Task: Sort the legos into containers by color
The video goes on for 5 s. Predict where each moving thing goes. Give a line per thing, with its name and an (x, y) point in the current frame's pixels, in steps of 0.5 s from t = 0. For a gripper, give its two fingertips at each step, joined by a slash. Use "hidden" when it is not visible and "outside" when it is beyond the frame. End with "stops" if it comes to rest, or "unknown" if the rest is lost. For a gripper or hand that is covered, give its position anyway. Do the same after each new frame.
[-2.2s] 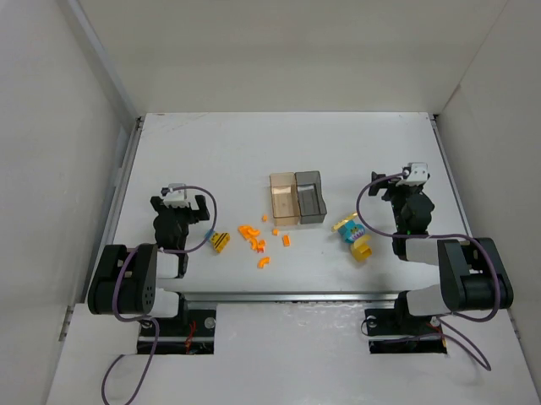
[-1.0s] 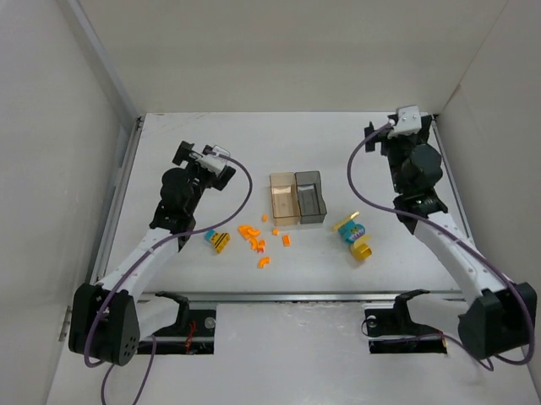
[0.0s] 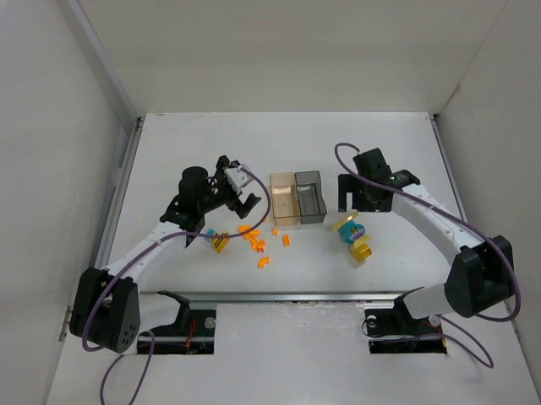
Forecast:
yellow rounded brick with orange print: (362, 251) (364, 252) (366, 254) (366, 254) (366, 254) (360, 250) (354, 246) (348, 242) (346, 241) (349, 226) (321, 198)
small yellow square brick: (360, 242) (363, 242) (364, 243) (364, 243) (364, 243) (358, 241) (351, 238) (348, 234) (347, 233) (351, 219) hidden
long flat yellow brick: (345, 222) (345, 224) (343, 228) (343, 228) (343, 228) (342, 224) (340, 220) (339, 206) (334, 186) (332, 175) hidden
teal rounded brick with picture: (354, 234) (357, 235) (357, 237) (357, 237) (357, 237) (353, 233) (348, 229) (344, 217) (338, 197) (335, 187) (334, 188)
teal square brick: (347, 228) (348, 230) (347, 233) (347, 233) (347, 233) hidden hidden (339, 202) (335, 190) (332, 181) hidden
robot's left gripper: (242, 171)/(261, 198) (248, 169)/(266, 196) (249, 170)/(266, 197) (249, 169)/(266, 197) (248, 164)/(266, 192) (255, 165)/(272, 194) (255, 164)/(272, 193) (255, 165)/(271, 193) (257, 170)/(273, 199) (259, 171)/(274, 201) (285, 159)/(297, 191)
robot's right gripper: (342, 209)/(370, 209) (336, 226)/(364, 224) (334, 232)/(362, 229) (335, 224)/(363, 218) (350, 232)/(380, 236) (348, 238)/(377, 245) (339, 232)/(365, 238) (339, 229)/(359, 233) (342, 228)/(352, 230) (347, 217)/(357, 219) (311, 163)/(321, 166)

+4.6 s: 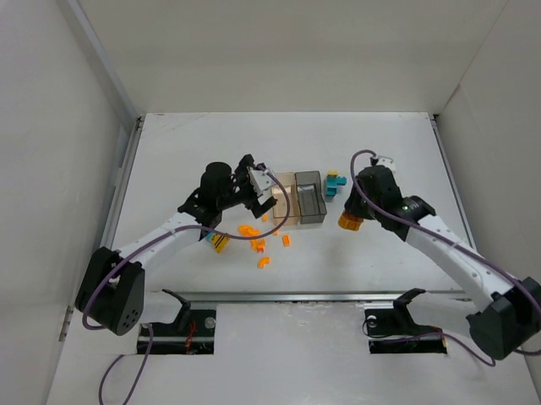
yellow rounded brick with orange print: (350, 221) (315, 194) (298, 183) (292, 184) (278, 187) (275, 218) (277, 255) (277, 263) stops
small yellow square brick: (353, 214) hidden hidden hidden hidden (282, 168) (291, 179) (290, 196) (282, 203) hidden (277, 197)
small orange rectangular piece: (286, 240) (286, 240) (286, 240) (286, 240) (286, 240) (286, 240) (297, 239) (299, 239) (299, 239) (299, 239) hidden
robot's left gripper: (263, 170)/(278, 199) (289, 161)/(299, 195) (294, 165)/(305, 196) (295, 169)/(302, 189) (270, 180)/(279, 197) (278, 204)/(279, 207) (274, 200)/(274, 202) (256, 184)/(270, 206) (245, 187)/(263, 207) (210, 186)/(236, 194) (198, 191)/(227, 194)
robot's right gripper: (347, 205)/(356, 207) (304, 162)/(314, 165) (295, 165)/(305, 167) (295, 165)/(305, 167) (272, 173)/(282, 174) (284, 157)/(293, 159) (291, 165)/(301, 166) (281, 191)/(291, 190) (275, 195)/(298, 189) (266, 243)/(290, 229) (268, 266)/(291, 253)

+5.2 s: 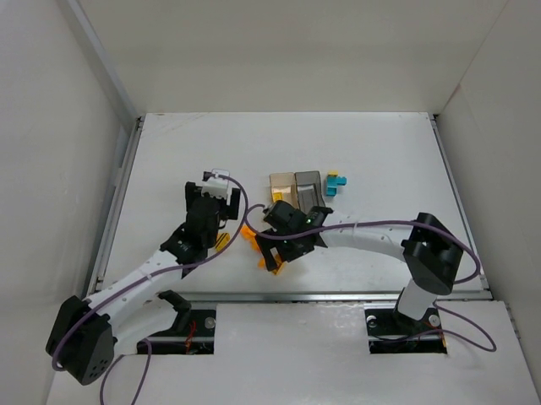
yellow rounded brick with orange print: (277, 263) (277, 263) (281, 264) (287, 253) (289, 218) (289, 194) (286, 195) (286, 195) (286, 194) (285, 191) (284, 188)
robot's left gripper: (202, 190)/(231, 195) (203, 191)/(233, 196) (201, 192)/(232, 197) (210, 188)/(240, 196) (207, 185)/(238, 192) stops
robot's right gripper: (269, 268)/(293, 256) (266, 264)/(288, 255) (269, 264)/(288, 258) (279, 253)/(300, 248) (282, 193)/(303, 190) (280, 192)/(299, 186) (276, 181)/(299, 175) (290, 175)/(302, 175) (296, 182)/(297, 182) (290, 178)/(302, 179) (306, 148)/(330, 152)

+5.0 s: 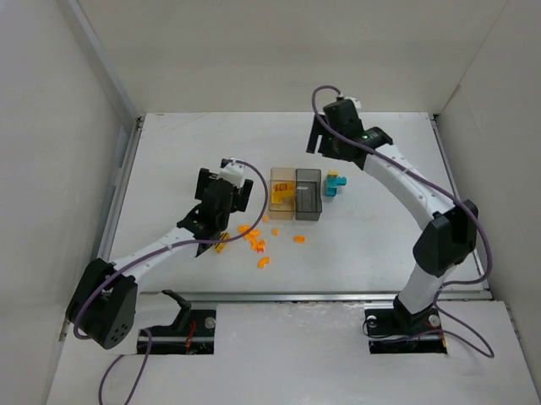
long flat yellow brick: (332, 175) hidden hidden hidden (335, 152) (325, 165) (315, 177) (310, 179) (288, 176) hidden hidden
teal rounded brick with picture: (335, 186) (335, 186) (336, 186) (337, 183) (337, 169) (328, 182) (320, 195) (315, 204) (325, 203) stops
teal square brick: (332, 181) (332, 181) hidden hidden (336, 160) (326, 174) (317, 188) (315, 197) (325, 196) stops
robot's left gripper: (210, 181)/(239, 189) (212, 180)/(241, 188) (213, 178)/(242, 186) (234, 174)/(251, 183) (271, 150)/(285, 175) (298, 158)/(299, 182) (309, 177)/(308, 189) (306, 176)/(306, 181) (281, 179)/(284, 182) (269, 194)/(280, 202) (264, 191)/(279, 202)
robot's right gripper: (311, 147)/(335, 152) (327, 181)/(347, 185) (327, 190)/(340, 192) (333, 188)/(342, 188) (334, 174)/(343, 171) (323, 195)/(331, 191) (314, 206)/(322, 202) (312, 212)/(320, 208) (323, 209)/(332, 207) stops

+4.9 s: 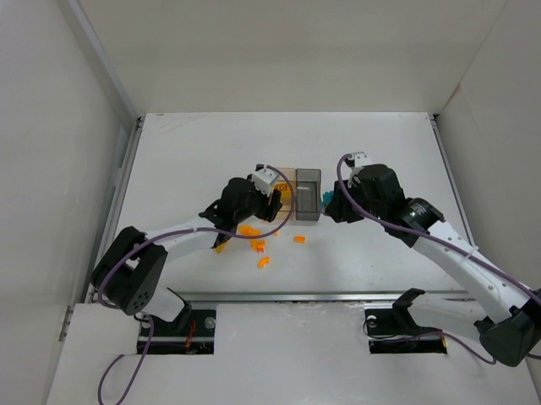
long flat yellow brick: hidden (239, 195) (239, 195) (238, 195) (253, 183) (279, 190) (281, 198) stops
teal rounded brick with picture: (329, 203) (327, 203) (327, 200) (327, 195) (331, 191) (342, 199) (352, 205) (354, 211) (354, 214) (345, 215) (332, 217)
teal square brick: (329, 196) (327, 196) (327, 193) (327, 188) (333, 183) (346, 191) (357, 196) (360, 203) (360, 206) (349, 205) (336, 204)
robot's left gripper: (268, 194)/(281, 203) (232, 169)/(258, 184) (226, 185)/(253, 187) (237, 190)/(243, 191) (248, 183)/(256, 183) (281, 180)/(289, 183) (283, 193)/(291, 196) (281, 192)/(290, 195) (278, 188)/(294, 194) (288, 162)/(301, 171) (309, 187)/(302, 211)
robot's right gripper: (326, 209)/(336, 207) (326, 210)/(335, 208) (328, 202)/(337, 200) (325, 201)/(334, 199) (328, 196)/(337, 193) (340, 204)/(349, 201) (349, 209)/(358, 208) (351, 216)/(360, 215) (353, 219)/(362, 217) (342, 220)/(351, 217) (328, 225)/(333, 218)

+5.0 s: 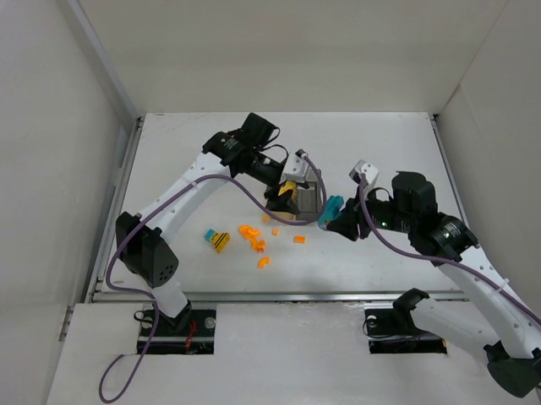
teal rounded brick with picture: (330, 217) (325, 213) (324, 194) (323, 187) (323, 188) (320, 189) (320, 189) (322, 190) (324, 191) hidden (305, 192)
teal square brick: (335, 204) (320, 207) (320, 188) (321, 178) (323, 175) hidden hidden hidden (298, 155) (284, 160) (286, 167)
robot's left gripper: (309, 189)/(301, 213) (308, 185)/(296, 205) (316, 179)/(301, 213) (322, 169)/(327, 184) (322, 164)/(333, 175) (320, 169)/(331, 180) (326, 175)/(329, 180) (315, 156)/(319, 160) (291, 146)/(299, 149) (277, 152)/(286, 154) (282, 158)/(291, 160)
robot's right gripper: (327, 225)/(332, 218) (323, 226)/(325, 214) (325, 205)/(329, 194) (324, 201)/(329, 190) (323, 195)/(329, 185) (319, 196)/(326, 187) (319, 196)/(326, 187) (328, 201)/(336, 194) (320, 190)/(328, 185) (307, 182)/(315, 180) (302, 173)/(326, 169)

